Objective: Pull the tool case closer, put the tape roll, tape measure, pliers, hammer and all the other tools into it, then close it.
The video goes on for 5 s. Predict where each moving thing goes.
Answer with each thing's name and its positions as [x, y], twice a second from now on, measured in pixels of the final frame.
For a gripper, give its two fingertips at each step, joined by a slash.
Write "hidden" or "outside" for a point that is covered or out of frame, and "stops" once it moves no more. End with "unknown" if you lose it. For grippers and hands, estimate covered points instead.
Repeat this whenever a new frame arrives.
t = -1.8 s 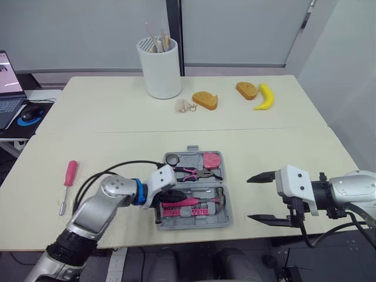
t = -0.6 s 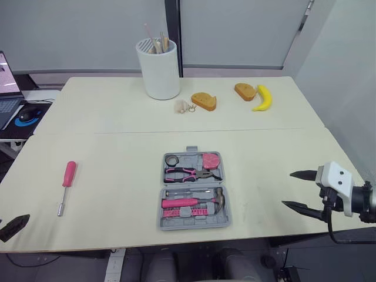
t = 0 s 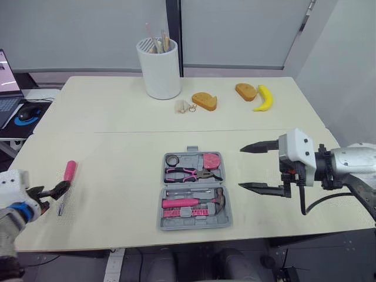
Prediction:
pink-handled screwdriver: [67, 185] [67, 185] [93, 196] [123, 197] [138, 196] [140, 195] [140, 194] [137, 196] [141, 197] [132, 192] [125, 185]
left gripper: [44, 187]/[70, 182] [60, 180]/[79, 178] [90, 190]/[101, 189] [121, 191]/[129, 190] [133, 190]/[146, 188] [126, 175]/[145, 183] [139, 161]/[132, 189] [153, 177]/[130, 186] [148, 185]/[135, 189] [135, 185]/[127, 189] [127, 180]/[122, 187]
right gripper: [240, 150]/[238, 184] [238, 156]/[236, 190] [240, 161]/[239, 195] [241, 163]/[241, 197] [241, 163]/[241, 197] [241, 163]/[240, 196] [233, 166]/[231, 199] [227, 169]/[224, 202] [229, 169]/[225, 203] [227, 170]/[223, 204] [223, 171]/[221, 205]

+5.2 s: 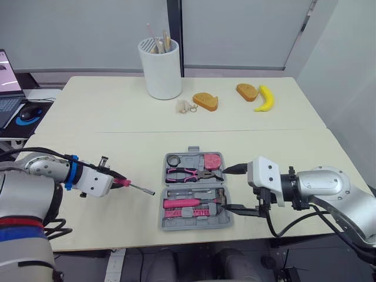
pink-handled screwdriver: [126, 183] [129, 184] [129, 186] [129, 182] [131, 184] [132, 186] [133, 186] [131, 186] [140, 190] [162, 203] [179, 214]
left gripper: [126, 179]/[123, 186] [131, 180]/[125, 188] [129, 184]/[128, 190] [124, 180]/[132, 184] [117, 180]/[131, 184] [109, 180]/[130, 184] [115, 185]/[137, 186] [125, 186]/[142, 184] [137, 186]/[145, 189] [161, 198]/[164, 208] [181, 210]/[182, 220]
right gripper: [222, 172]/[220, 206] [218, 172]/[217, 207] [213, 171]/[212, 206] [208, 169]/[207, 204] [206, 170]/[206, 206] [205, 171]/[206, 207] [204, 171]/[205, 207] [203, 170]/[204, 207] [210, 172]/[210, 208] [225, 176]/[226, 212] [233, 184]/[234, 220]

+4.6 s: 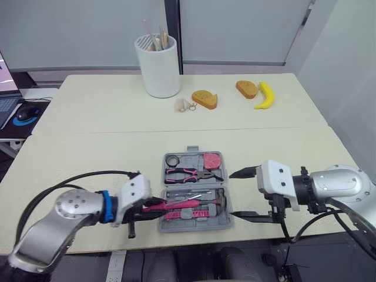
pink-handled screwdriver: [167, 205] [182, 216] [191, 220] [188, 212] [191, 217] stops
left gripper: [166, 201]/[167, 211] [184, 212]/[186, 222] [194, 215]/[195, 225] [191, 208]/[192, 217] [194, 212]/[195, 221] [194, 213]/[195, 222] [193, 212]/[194, 221] [192, 210]/[195, 223] [189, 202]/[191, 221] [184, 198]/[184, 211] [182, 200]/[182, 207]
right gripper: [229, 177]/[229, 213] [234, 186]/[235, 222] [237, 191]/[239, 228] [237, 191]/[239, 228] [237, 192]/[239, 228] [237, 192]/[239, 228] [237, 192]/[239, 228] [236, 192]/[238, 229] [236, 190]/[238, 227] [236, 188]/[237, 224] [237, 186]/[238, 222]

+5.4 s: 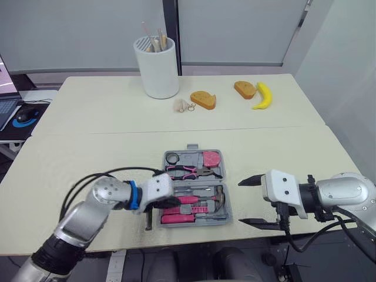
pink-handled screwdriver: [190, 219] [190, 219] [190, 219] [190, 219] [191, 223] [192, 230] [192, 234] stops
grey plastic tool case: [194, 189] [194, 189] [194, 189] [194, 189] [195, 193] [195, 198] [195, 202] stops
left gripper: [180, 201]/[180, 203] [162, 187]/[162, 189] [159, 182]/[160, 184] [164, 182]/[164, 184] [166, 186]/[165, 188] [167, 192]/[166, 193] [165, 196]/[164, 198] [167, 205]/[167, 207] [179, 218]/[179, 220] [187, 218]/[186, 221] [194, 219]/[194, 221]
right gripper: [237, 184]/[238, 220] [237, 179]/[235, 197] [230, 180]/[229, 185] [223, 182]/[224, 183] [221, 185]/[222, 186] [221, 189]/[222, 190] [223, 192]/[224, 194] [231, 196]/[231, 198] [237, 198]/[238, 200] [237, 196]/[237, 198] [236, 194]/[237, 196]

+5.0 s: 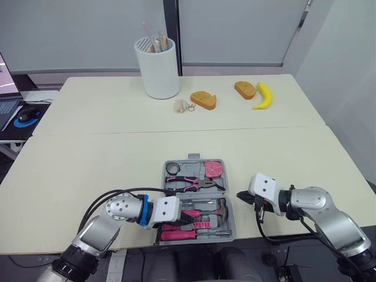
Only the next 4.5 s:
grey plastic tool case: [194, 203] [194, 203] [194, 203] [194, 203] [191, 203] [191, 201] [191, 204] [194, 217] [195, 221] [196, 221]
left gripper: [194, 219]/[194, 221] [194, 221]/[193, 223] [193, 223]/[193, 225] [193, 225]/[192, 227] [189, 227]/[188, 229] [189, 227]/[189, 229] [161, 233]/[160, 236] [134, 234]/[134, 236] [130, 223]/[130, 225] [120, 218]/[120, 220]
right gripper: [236, 194]/[237, 196] [229, 185]/[228, 187] [221, 176]/[220, 178] [214, 167]/[211, 169] [206, 168]/[203, 170] [201, 157]/[194, 172] [202, 160]/[198, 184] [226, 185]/[228, 217] [248, 192]/[253, 225] [250, 189]/[258, 223]

